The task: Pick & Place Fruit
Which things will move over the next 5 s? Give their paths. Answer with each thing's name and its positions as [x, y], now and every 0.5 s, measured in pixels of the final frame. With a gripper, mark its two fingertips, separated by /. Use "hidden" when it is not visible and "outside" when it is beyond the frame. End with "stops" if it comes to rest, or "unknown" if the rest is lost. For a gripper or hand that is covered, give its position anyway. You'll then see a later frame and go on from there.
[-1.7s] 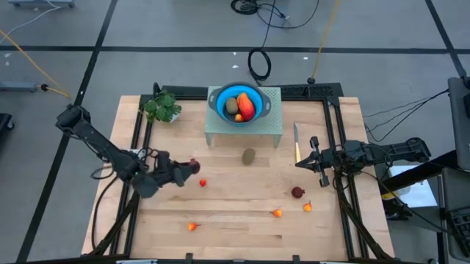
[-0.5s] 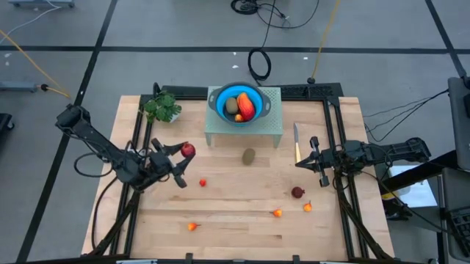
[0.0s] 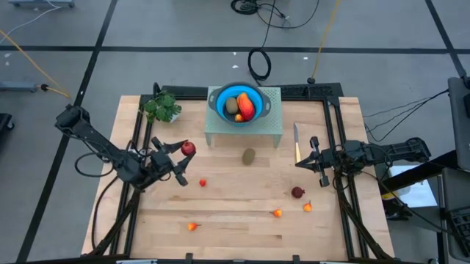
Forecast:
red pomegranate: [188, 149] [193, 141] [199, 130] [206, 110] [224, 99] [235, 100] [237, 103] [237, 105] [235, 111] [233, 115] [233, 115]
robot's left gripper: [189, 142]/[196, 152] [192, 137]/[195, 142] [202, 124]/[204, 128] [206, 102]/[212, 107] [225, 91]/[233, 99] [236, 96]/[243, 103] [236, 103]/[242, 110] [236, 107]/[242, 114] [235, 106]/[243, 114] [227, 94]/[237, 104] [210, 118]/[217, 129]

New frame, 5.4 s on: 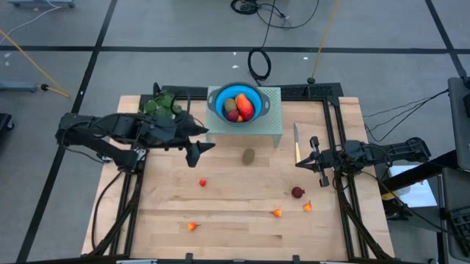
robot's left gripper: [209, 130]/[215, 143] [208, 133]/[215, 146] [211, 143]/[216, 155] [200, 142]/[204, 152] [187, 138]/[191, 148] [180, 138]/[182, 149] [176, 140]/[178, 151] [176, 144]/[177, 155] [177, 146]/[176, 158] stops
robot's right gripper: [295, 165]/[295, 165] [295, 165]/[295, 165] [297, 163]/[297, 163] [297, 162]/[297, 162] [294, 156]/[294, 156] [281, 149]/[281, 149] [262, 151]/[262, 151] [250, 149]/[250, 149] [249, 150]/[249, 150] [253, 159]/[253, 159] [251, 172]/[251, 172]

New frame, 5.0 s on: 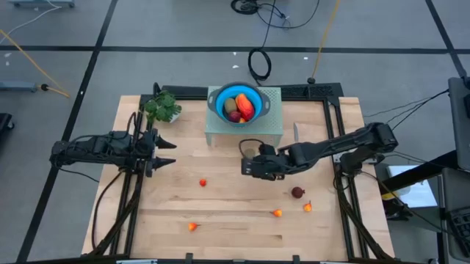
robot's right gripper: [251, 172]/[251, 172] [251, 173]/[251, 173] [250, 173]/[250, 173] [250, 171]/[250, 171] [248, 172]/[255, 172] [242, 169]/[251, 172] [239, 168]/[248, 171] [239, 162]/[247, 164] [244, 159]/[254, 162] [245, 158]/[255, 161] [247, 155]/[258, 157]

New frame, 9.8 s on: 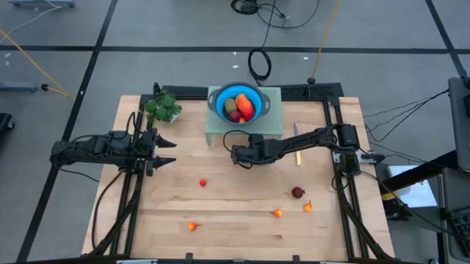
brown kiwi: hidden hidden [228, 163] [225, 149] [222, 136] [225, 125] [226, 118] [229, 110] [232, 101] [235, 96] [236, 98]
robot's right gripper: [243, 154]/[251, 155] [241, 157]/[248, 158] [224, 159]/[230, 158] [218, 147]/[223, 147] [220, 132]/[225, 129] [223, 127]/[227, 119] [224, 121]/[228, 110] [227, 110]/[231, 99] [230, 105]/[233, 94] [232, 95]/[237, 85] [233, 100]/[237, 90]

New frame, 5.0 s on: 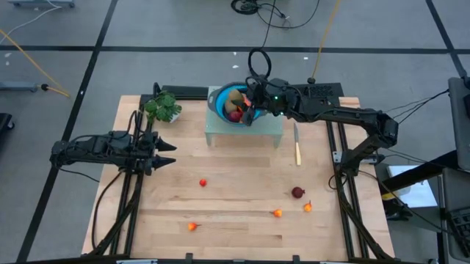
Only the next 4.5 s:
brown kiwi: [236, 98] [239, 103] [242, 105] [244, 106] [245, 107] [245, 111] stops
robot's right gripper: [233, 100]/[237, 90] [235, 106]/[240, 97] [239, 107]/[243, 99] [242, 109]/[247, 101] [242, 109]/[247, 101] [241, 110]/[248, 99] [243, 115]/[248, 105] [247, 130]/[248, 127] [248, 148]/[248, 148] [261, 164]/[261, 164]

